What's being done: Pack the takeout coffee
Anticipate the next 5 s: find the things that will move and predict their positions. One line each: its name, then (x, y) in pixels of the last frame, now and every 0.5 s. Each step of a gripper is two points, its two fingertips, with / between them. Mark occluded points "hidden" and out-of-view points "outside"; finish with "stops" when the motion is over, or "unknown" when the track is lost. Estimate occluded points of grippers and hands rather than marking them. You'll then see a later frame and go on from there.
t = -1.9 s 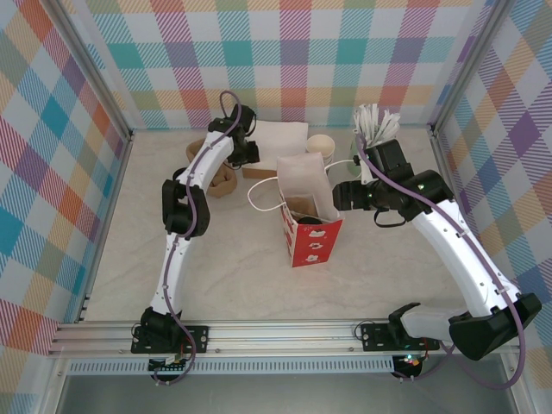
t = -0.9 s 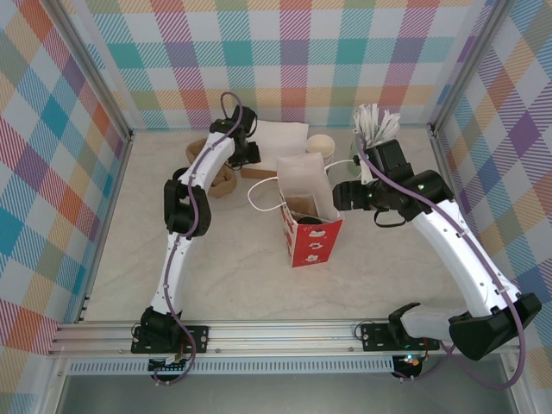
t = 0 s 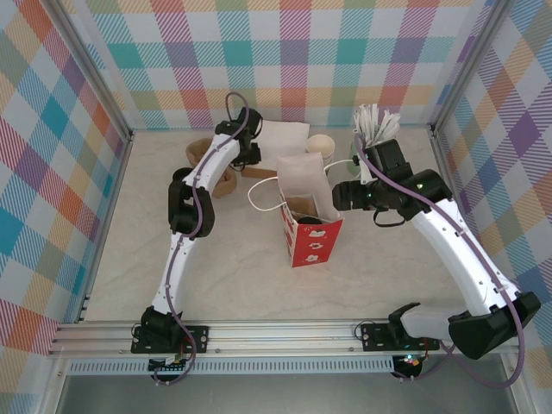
white paper napkin: (276, 146) (267, 153) (259, 160) (259, 160) (259, 160) (258, 160) (258, 160) (258, 159) (257, 155) (251, 125) (260, 122)
cardboard box of napkins: (274, 151) (267, 157) (258, 166) stops
robot's left gripper: (243, 163)/(251, 162) (237, 174)/(245, 173) (229, 181)/(240, 180) (240, 169)/(258, 169) (241, 176)/(257, 176) (246, 177)/(254, 177) (245, 175)/(253, 176) (247, 171)/(251, 171) (246, 163)/(247, 163) (235, 133)/(235, 133) (223, 125)/(223, 126)
robot's right gripper: (339, 197)/(367, 194) (339, 197)/(366, 194) (338, 197)/(366, 195) (337, 198)/(365, 195) (337, 198)/(365, 196) (337, 198)/(365, 196) (337, 198)/(365, 196) (337, 198)/(365, 195) (344, 195)/(373, 192) (341, 191)/(375, 184) (330, 174)/(358, 148)

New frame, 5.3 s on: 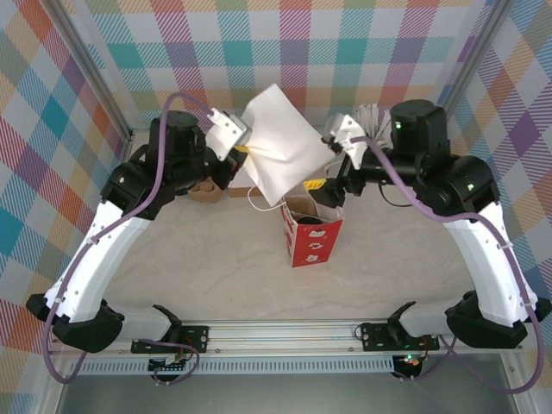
white paper napkin: (281, 145) (289, 177) (275, 178) (282, 178) (290, 177) (296, 170) (302, 164) (304, 179) (307, 194) (306, 198) (305, 199)
robot's left gripper: (246, 150)/(246, 150) (262, 174)/(262, 174) (261, 175)/(262, 176) (268, 176)/(268, 176) (273, 179)/(273, 179) (274, 174)/(274, 175) (242, 168)/(256, 191) (226, 201)/(242, 218) (223, 210)/(238, 224) (224, 209)/(241, 223) (188, 202)/(222, 206)
robot's right gripper: (306, 182)/(322, 141) (284, 191)/(291, 149) (286, 197)/(290, 179) (295, 203)/(307, 161) (275, 195)/(283, 156) (284, 187)/(285, 185) (303, 176)/(304, 176) (307, 187)/(307, 187) (310, 210)/(310, 210) (304, 205)/(317, 195) (340, 174)/(373, 160)

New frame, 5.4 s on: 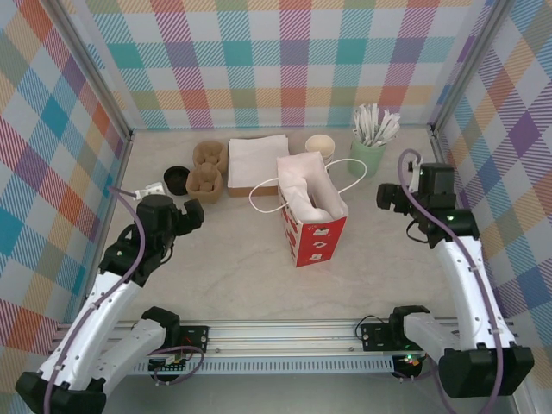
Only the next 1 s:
robot's left gripper: (159, 215)/(192, 205) (149, 223)/(180, 212) (165, 206)/(196, 202)
robot's right gripper: (385, 191)/(420, 194) (373, 209)/(403, 213) (363, 202)/(391, 202)

